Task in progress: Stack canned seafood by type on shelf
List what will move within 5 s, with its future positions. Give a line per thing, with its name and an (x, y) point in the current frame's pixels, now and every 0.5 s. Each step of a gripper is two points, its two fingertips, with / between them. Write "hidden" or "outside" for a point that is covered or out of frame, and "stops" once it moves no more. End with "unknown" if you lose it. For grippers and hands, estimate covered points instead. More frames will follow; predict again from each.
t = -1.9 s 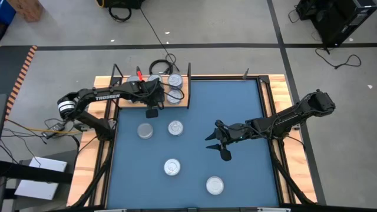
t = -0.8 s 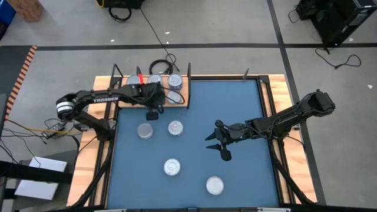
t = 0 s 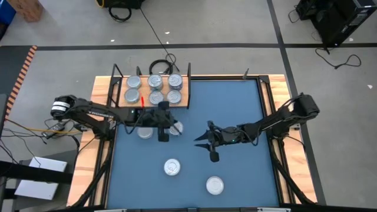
plain silver can: (145, 131) (145, 131) (145, 131) (145, 131) (146, 131) (146, 131) (147, 131) (156, 135) (161, 136) (158, 131) (159, 132)
robot's left gripper: (177, 121)/(177, 121) (175, 132)/(175, 132) (164, 138)/(164, 138) (151, 138)/(151, 138) (150, 138)/(151, 142) (148, 134)/(149, 139) (149, 136)/(149, 137) (158, 141)/(158, 141) (164, 137)/(164, 137) (154, 121)/(154, 121) (156, 136)/(155, 138)
robot's right gripper: (195, 145)/(195, 140) (191, 144)/(191, 144) (191, 144)/(191, 143) (190, 141)/(190, 141) (191, 142)/(191, 141) (191, 142)/(191, 141) (191, 142)/(191, 141) (191, 140)/(191, 136) (188, 143)/(188, 135) stops

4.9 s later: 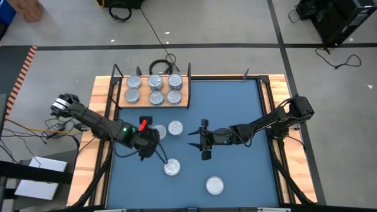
plain silver can: (159, 132) (159, 132) (159, 132) (161, 132) (163, 134) (165, 135) (166, 136) (165, 138) stops
robot's left gripper: (155, 132)/(155, 133) (155, 136)/(155, 142) (158, 135)/(157, 140) (159, 138)/(159, 138) (164, 141)/(164, 141) (166, 141)/(166, 141) (168, 141)/(168, 141) (170, 141)/(170, 141) (159, 146)/(158, 150) (158, 146)/(157, 148) (162, 145)/(162, 145)
robot's right gripper: (188, 144)/(188, 135) (189, 144)/(188, 135) (189, 144)/(188, 135) (189, 144)/(188, 135) (188, 147)/(188, 138) (178, 145)/(177, 135) (172, 143)/(172, 135) (171, 144)/(170, 136) (171, 143)/(171, 136) (171, 143)/(171, 136) (173, 149)/(171, 141)

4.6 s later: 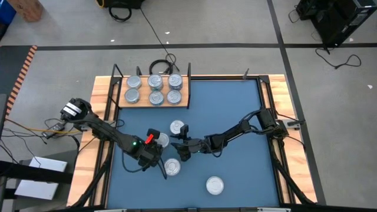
robot's left gripper: (158, 146)/(157, 147) (163, 144)/(163, 144) (169, 142)/(169, 142) (171, 142)/(171, 142) (169, 139)/(168, 143) (163, 135)/(162, 144) (164, 134)/(162, 143) (162, 135)/(161, 141) stops

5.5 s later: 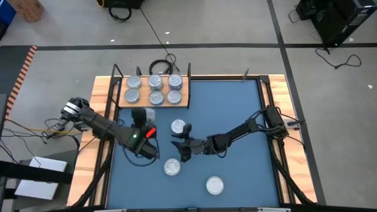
plain silver can: (148, 116) (137, 89) hidden hidden hidden hidden hidden (133, 81) stops
robot's left gripper: (145, 115)/(145, 120) (135, 93)/(137, 98) (129, 80)/(132, 85) (132, 79)/(135, 84) (131, 79)/(133, 83) (131, 79)/(135, 86) (133, 80)/(136, 87) (138, 83)/(139, 87) (150, 94)/(150, 94) (168, 120)/(168, 120) (166, 147)/(166, 147)
robot's right gripper: (172, 142)/(172, 135) (175, 140)/(175, 139) (184, 133)/(184, 133) (189, 130)/(189, 130) (190, 131)/(190, 131) (190, 131)/(190, 131) (190, 131)/(190, 131) (190, 132)/(190, 132) (186, 139)/(186, 139) (187, 141)/(187, 141) (187, 143)/(187, 143)

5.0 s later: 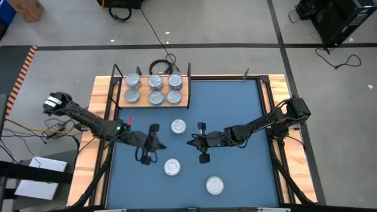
silver pull-tab can: (172, 167) (172, 167) (172, 167) (172, 167) (171, 167) (168, 168) (167, 166) (167, 163) (167, 153) (164, 146) (164, 145)
robot's left gripper: (166, 147)/(166, 147) (165, 157)/(165, 161) (166, 155)/(166, 160) (166, 156)/(167, 161) (166, 159)/(166, 161) (166, 159)/(166, 159) (168, 161)/(168, 161) (166, 158)/(166, 158) (164, 144)/(164, 144) (165, 150)/(165, 150) (166, 151)/(165, 155)

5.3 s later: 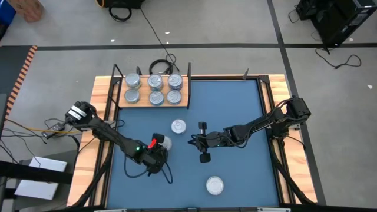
silver pull-tab can: (164, 144) (163, 143) (160, 126) (158, 112) hidden hidden hidden hidden hidden (155, 95) (155, 95)
robot's left gripper: (165, 150)/(165, 153) (163, 150)/(163, 150) (161, 137)/(161, 137) (159, 116)/(159, 116) (159, 102)/(159, 102) (160, 101)/(160, 101) (161, 100)/(161, 101) (158, 99)/(159, 101) (156, 99)/(156, 101) (155, 99)/(156, 103) (167, 119)/(167, 123)

